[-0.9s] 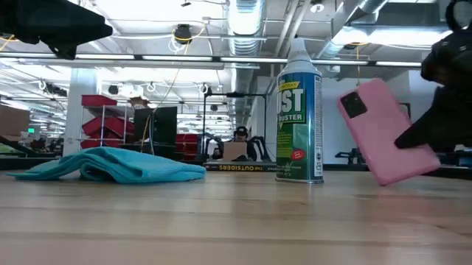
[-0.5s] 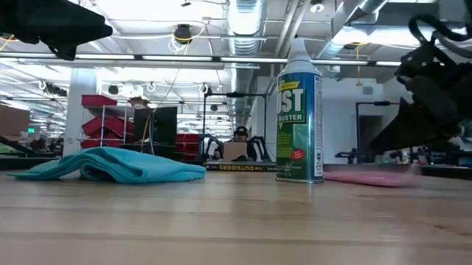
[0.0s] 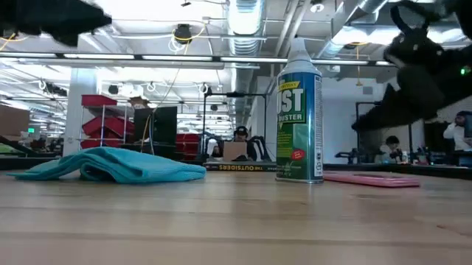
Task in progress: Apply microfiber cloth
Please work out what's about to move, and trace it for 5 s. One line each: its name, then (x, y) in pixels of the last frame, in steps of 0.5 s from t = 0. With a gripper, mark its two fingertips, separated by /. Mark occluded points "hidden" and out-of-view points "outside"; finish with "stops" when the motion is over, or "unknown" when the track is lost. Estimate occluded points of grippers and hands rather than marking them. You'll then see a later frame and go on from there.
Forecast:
air duster spray can: (299, 116) (299, 116) (299, 116) (291, 116) (286, 116) stops
left gripper: (111, 20)/(103, 11) (91, 2)/(81, 29) (117, 29)/(104, 28) (137, 42)/(124, 32) (123, 23)/(115, 33) (110, 34)/(105, 42) (112, 59)/(106, 53) (114, 75)/(106, 62) (110, 74)/(106, 64) (103, 71)/(106, 70) (109, 75)/(105, 73)
right gripper: (352, 127)/(358, 124) (333, 55)/(339, 54) (314, 58)/(319, 57) (302, 61)/(306, 59) (329, 61)/(333, 59) (355, 66)/(359, 64) (360, 70)/(365, 68) (361, 71)/(366, 68) (370, 69)/(374, 67) (369, 70)/(374, 69) (367, 73)/(372, 72)

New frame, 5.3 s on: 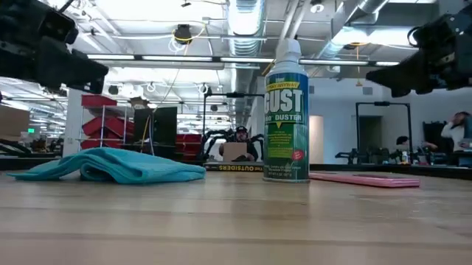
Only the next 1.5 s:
right gripper: (365, 76)/(370, 74) (363, 87)/(368, 85) (363, 91)/(367, 90) (363, 91)/(367, 90)

